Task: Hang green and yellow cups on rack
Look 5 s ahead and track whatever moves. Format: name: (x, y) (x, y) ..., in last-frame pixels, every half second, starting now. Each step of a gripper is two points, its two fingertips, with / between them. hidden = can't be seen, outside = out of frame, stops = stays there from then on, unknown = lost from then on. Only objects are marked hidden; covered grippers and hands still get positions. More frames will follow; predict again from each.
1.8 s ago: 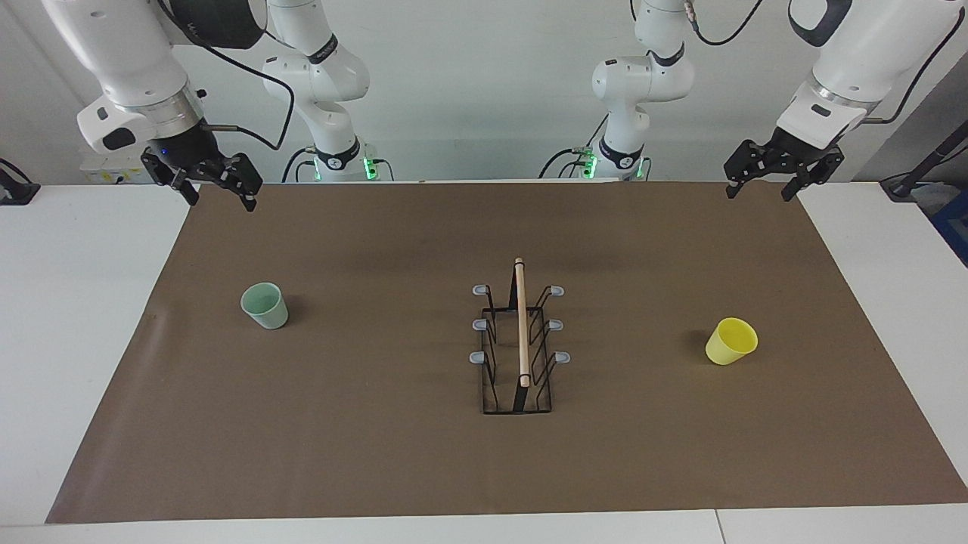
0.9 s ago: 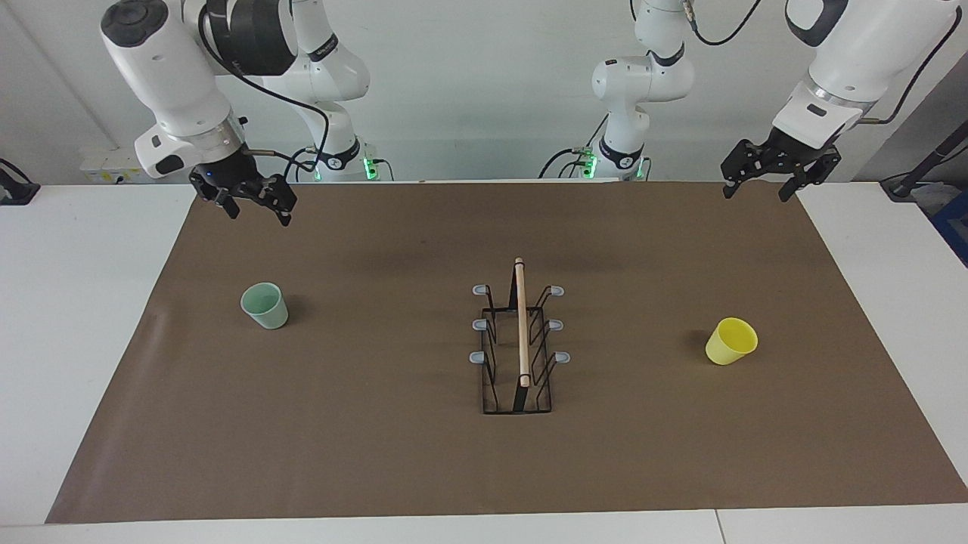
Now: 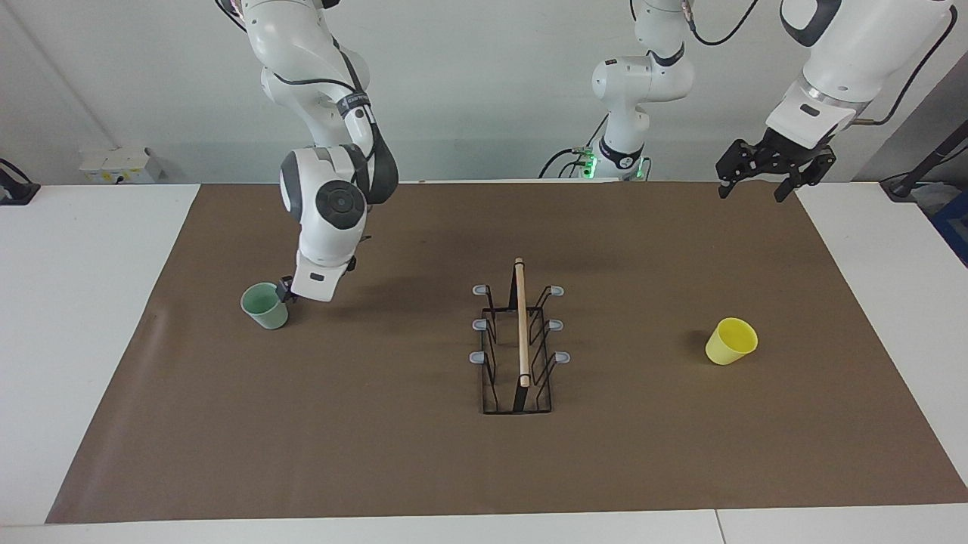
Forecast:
green cup: (265, 305) (265, 305) (265, 305) (261, 305) (256, 305) (258, 308) (256, 308) (255, 309) (265, 312) (295, 307) (321, 288)
robot's left gripper: (725, 194)/(777, 197) (733, 199)/(786, 201) (754, 250)/(807, 250) (769, 314)/(819, 310) (796, 350)/(820, 328) (807, 367)/(801, 328) (823, 368)/(795, 328) (800, 368)/(769, 331) (765, 358)/(737, 323) (748, 352)/(719, 319) (742, 356)/(711, 323)
robot's right gripper: (292, 298)/(331, 280) (288, 302)/(304, 271) (294, 301)/(296, 268) (280, 308)/(280, 275) (271, 314)/(271, 281) (273, 320)/(271, 288) (263, 329)/(259, 297) (254, 330)/(250, 305) (265, 335)/(271, 312) (283, 327)/(299, 304) (298, 300)/(324, 278)

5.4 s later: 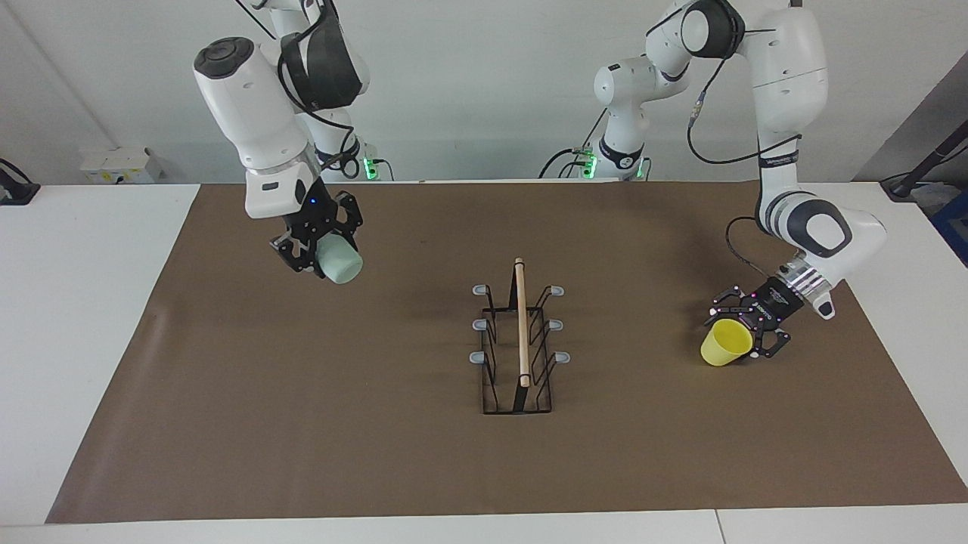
green cup: (336, 258) (374, 246) (382, 237) (408, 234) (453, 250) (471, 262) (480, 269) (484, 280) (483, 293) stops
yellow cup: (726, 342) (723, 343) (719, 344) (731, 338) (744, 322) (728, 303) (700, 290) (666, 288) (626, 284) (587, 279) (573, 277)
robot's left gripper: (739, 360)/(707, 328) (729, 369)/(696, 337) (714, 371)/(691, 348) (743, 369)/(716, 347) (765, 355)/(744, 333) (726, 333)/(721, 314) (692, 316)/(704, 300) (659, 318)/(684, 304) (612, 309)/(640, 296) (571, 301)/(596, 289) (568, 301)/(592, 290)
robot's right gripper: (323, 275)/(352, 252) (367, 269)/(396, 241) (382, 259)/(406, 226) (405, 256)/(427, 222) (459, 273)/(479, 242) (467, 281)/(486, 254) (485, 286)/(504, 259) (487, 299)/(506, 273) (480, 311)/(499, 287) (467, 317)/(494, 284) (441, 299)/(476, 269)

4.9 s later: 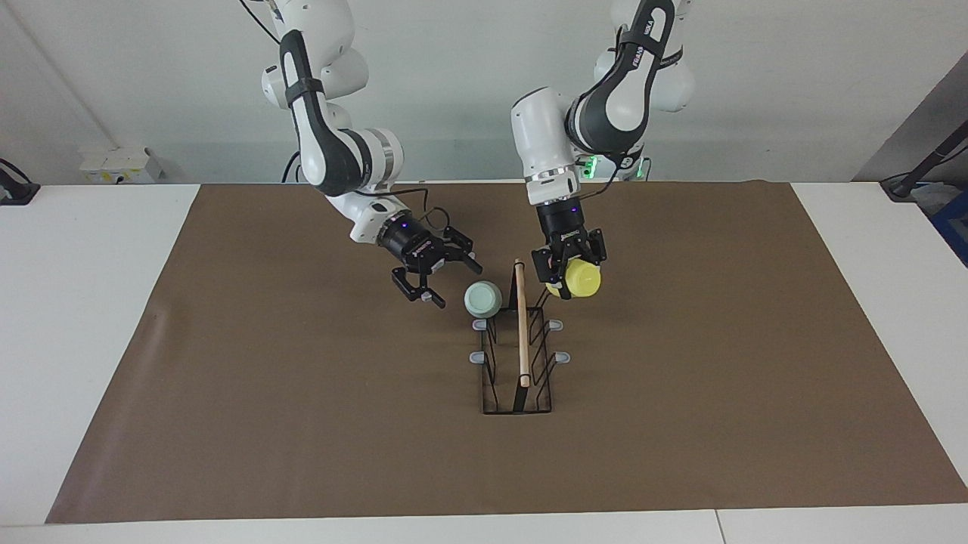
yellow cup: (576, 278) (564, 275) (554, 277) (548, 302) stops
robot's left gripper: (569, 301)/(593, 290) (558, 298)/(582, 288) (549, 295)/(575, 284) (540, 292)/(575, 278) (564, 294)/(603, 280) (598, 302)/(639, 289) (666, 309)/(710, 296) (704, 285)/(756, 282) (746, 238)/(798, 241) (740, 197)/(790, 202) (745, 188)/(796, 194)
robot's right gripper: (447, 304)/(480, 274) (377, 308)/(416, 284) (295, 322)/(330, 300) (275, 319)/(307, 289) (244, 308)/(288, 278) (228, 273)/(283, 254) (203, 212)/(261, 213) (180, 181)/(235, 185) (186, 184)/(240, 187) (189, 186)/(243, 189) (181, 170)/(237, 174)

